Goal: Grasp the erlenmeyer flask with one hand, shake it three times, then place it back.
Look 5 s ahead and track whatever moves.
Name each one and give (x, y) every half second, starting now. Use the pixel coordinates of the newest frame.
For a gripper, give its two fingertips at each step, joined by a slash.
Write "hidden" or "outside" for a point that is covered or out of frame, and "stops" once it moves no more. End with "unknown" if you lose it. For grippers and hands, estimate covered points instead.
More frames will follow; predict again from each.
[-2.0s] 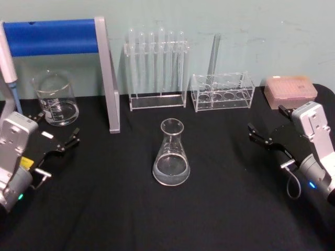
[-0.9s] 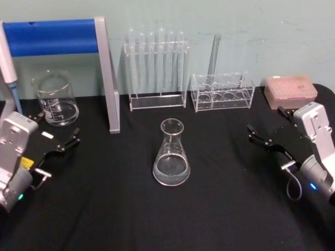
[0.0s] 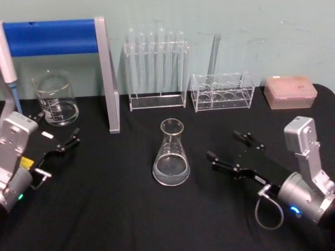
glass erlenmeyer flask: (172, 155) (172, 155) (172, 155) (172, 155) (172, 155) (172, 155) (174, 153) (180, 134) (187, 123) (186, 124) (172, 133)
robot's right gripper: (209, 153)/(234, 133) (183, 152)/(206, 131) (167, 146)/(190, 125) (158, 141)/(181, 120) (156, 140)/(179, 119) (158, 137)/(176, 121) (163, 134)/(173, 124) (170, 111)/(182, 101) (178, 100)/(190, 90) (179, 100)/(191, 91) (161, 107)/(173, 97)

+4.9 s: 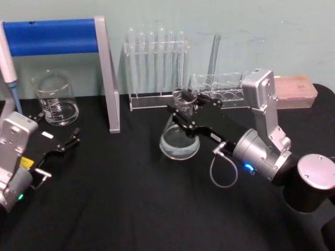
glass erlenmeyer flask: (181, 127) (146, 151) (130, 160) (145, 146) (199, 111) (221, 104) (191, 115) (152, 138) (149, 141) (166, 131) (206, 109)
robot's right gripper: (170, 104)/(182, 94) (131, 125)/(143, 113) (101, 153)/(112, 137) (133, 123)/(144, 111) (192, 88)/(205, 80) (214, 81)/(227, 74) (181, 91)/(193, 84) (140, 115)/(152, 104) (121, 132)/(133, 120) (156, 106)/(169, 96) (204, 83)/(217, 76)

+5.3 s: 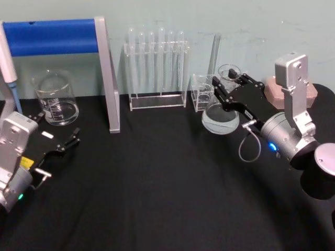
glass erlenmeyer flask: (223, 102) (190, 118) (151, 138) (151, 140) (182, 121) (209, 106) (215, 102) (199, 109) (188, 118) (185, 124) (182, 130)
robot's right gripper: (218, 78)/(231, 72) (184, 90)/(197, 83) (136, 117)/(147, 106) (133, 121)/(144, 110) (173, 96)/(186, 88) (208, 80)/(221, 74) (211, 78)/(224, 72) (189, 87)/(202, 79) (178, 93)/(191, 85) (176, 94)/(188, 86) (173, 104)/(185, 96)

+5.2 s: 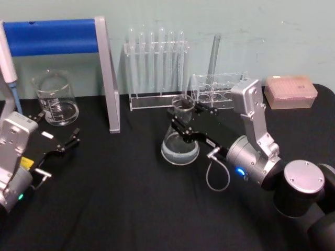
glass erlenmeyer flask: (181, 133) (177, 145) (176, 151) (175, 154) stops
robot's right gripper: (171, 111)/(183, 102) (167, 123)/(178, 115) (166, 129)/(177, 120) (165, 132)/(176, 124) (165, 134)/(177, 125) (165, 135)/(177, 126) (161, 140)/(182, 124) (159, 141)/(184, 122) (167, 148)/(191, 129) (195, 163)/(219, 142) (222, 139)/(249, 123)

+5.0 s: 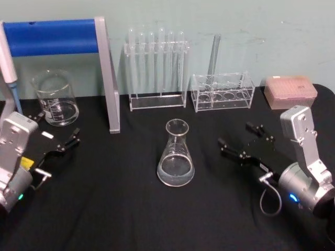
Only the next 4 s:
robot's right gripper: (222, 139)/(249, 123) (224, 116)/(254, 100) (223, 115)/(252, 97) stops

